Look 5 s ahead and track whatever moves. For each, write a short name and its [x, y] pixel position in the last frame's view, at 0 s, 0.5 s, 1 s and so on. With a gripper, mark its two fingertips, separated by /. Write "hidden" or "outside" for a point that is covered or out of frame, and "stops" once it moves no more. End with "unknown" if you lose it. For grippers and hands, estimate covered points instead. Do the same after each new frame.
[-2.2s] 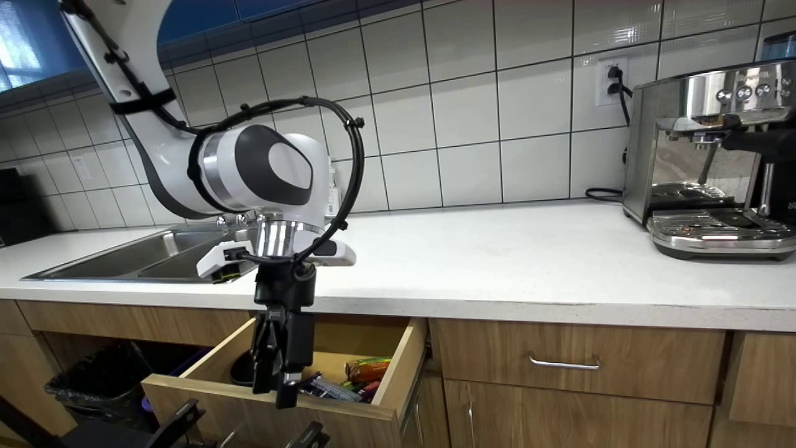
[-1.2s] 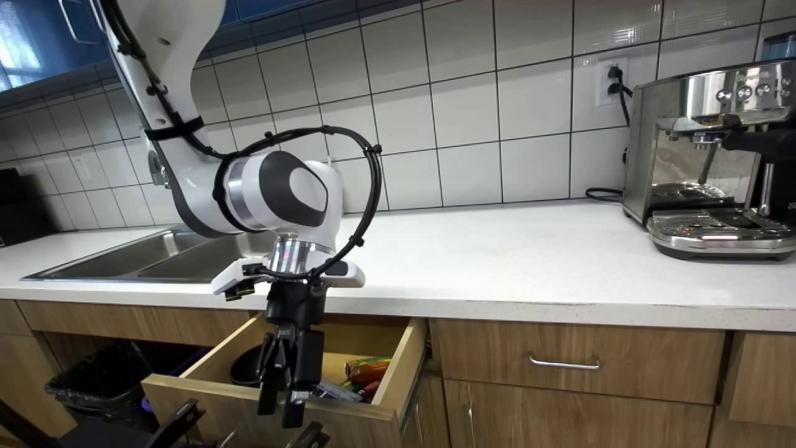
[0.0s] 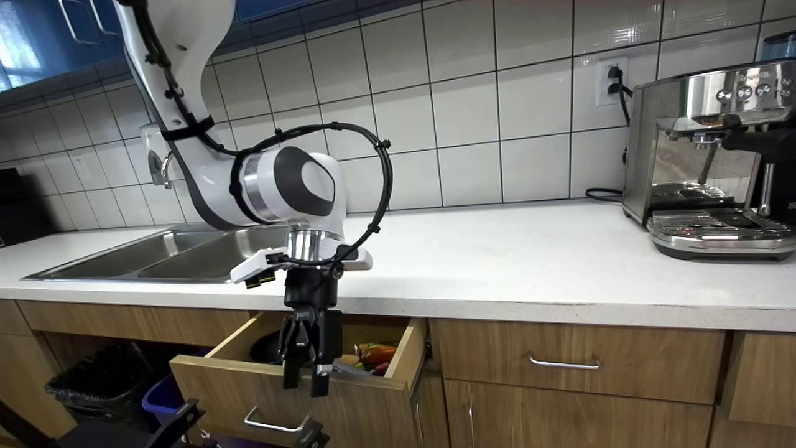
wooden drawer with metal handle: [306, 382] [314, 373] [317, 370] [320, 367] [321, 366] [322, 365] [323, 363] [325, 362] stops
gripper: [320, 396]/[290, 390] [338, 383]/[305, 378] [346, 385]/[312, 378] [350, 385]/[316, 375] [359, 382]/[324, 372] [366, 380]/[331, 369] [367, 380]/[337, 366] [369, 379]/[341, 363] [375, 367]/[349, 350] [380, 354]/[354, 339] [369, 359]/[337, 348]

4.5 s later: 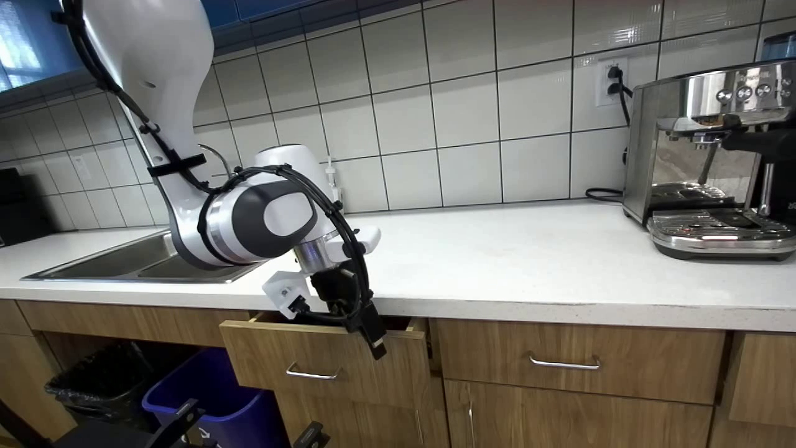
gripper: [380, 354]/[354, 339] [370, 359]/[338, 347] [364, 365]/[323, 355] [368, 368]/[325, 359] [378, 353]/[337, 349] [385, 355]/[344, 351] [388, 350]/[349, 345] [389, 349]/[351, 343] [389, 350]/[352, 343] [388, 348]/[351, 341] [385, 335]/[348, 327]

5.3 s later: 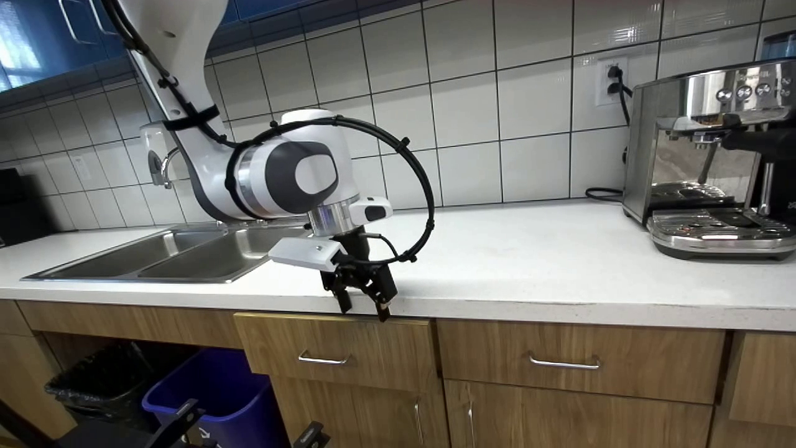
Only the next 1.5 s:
gripper: [384, 318]/[347, 312] [381, 310]/[343, 303] [370, 271]/[334, 264] [368, 246]/[331, 240]

